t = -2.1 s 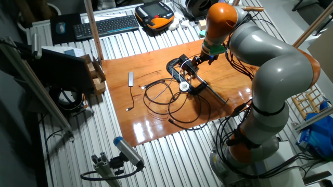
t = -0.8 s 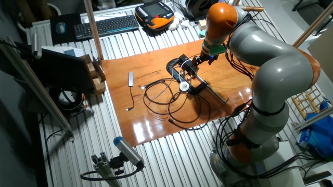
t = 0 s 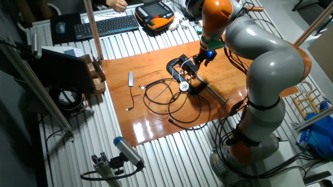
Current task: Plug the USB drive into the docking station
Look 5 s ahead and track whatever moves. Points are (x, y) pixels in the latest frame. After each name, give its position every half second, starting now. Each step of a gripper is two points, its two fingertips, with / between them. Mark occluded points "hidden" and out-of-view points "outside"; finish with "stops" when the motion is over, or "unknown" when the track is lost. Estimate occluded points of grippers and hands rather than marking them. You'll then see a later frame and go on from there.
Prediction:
gripper: (198, 67)/(205, 65) (200, 66)/(201, 66) (201, 66)/(201, 66) (200, 66)/(200, 66) (200, 66)/(200, 66) (198, 66)/(198, 66) (195, 67)/(195, 67) (192, 68)/(192, 68) (191, 69)/(191, 69) stops

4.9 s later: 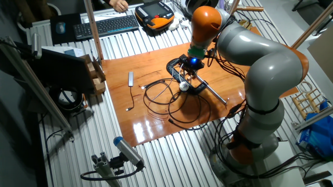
gripper: (190, 71)/(190, 71) (189, 72)/(189, 72) (189, 73)/(189, 73) (189, 73)/(189, 73) (187, 71)/(187, 71) (183, 68)/(183, 68) (180, 65)/(180, 65) (181, 63)/(181, 63) stops

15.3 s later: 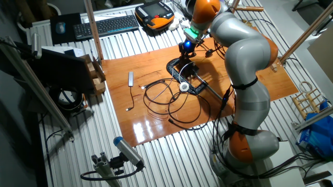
black USB device with short cable: (207, 53) (207, 52) (206, 55) (206, 55) (206, 58) (205, 59) (204, 61) stops
gripper: (182, 58)/(183, 59) (187, 53)/(187, 54) (188, 52)/(189, 53) (189, 52)/(190, 53) (191, 51)/(191, 52) (193, 51)/(194, 52) (192, 50)/(193, 51) (193, 50)/(192, 51) (191, 51)/(191, 52) (190, 52)/(190, 53) (189, 53)/(189, 54)

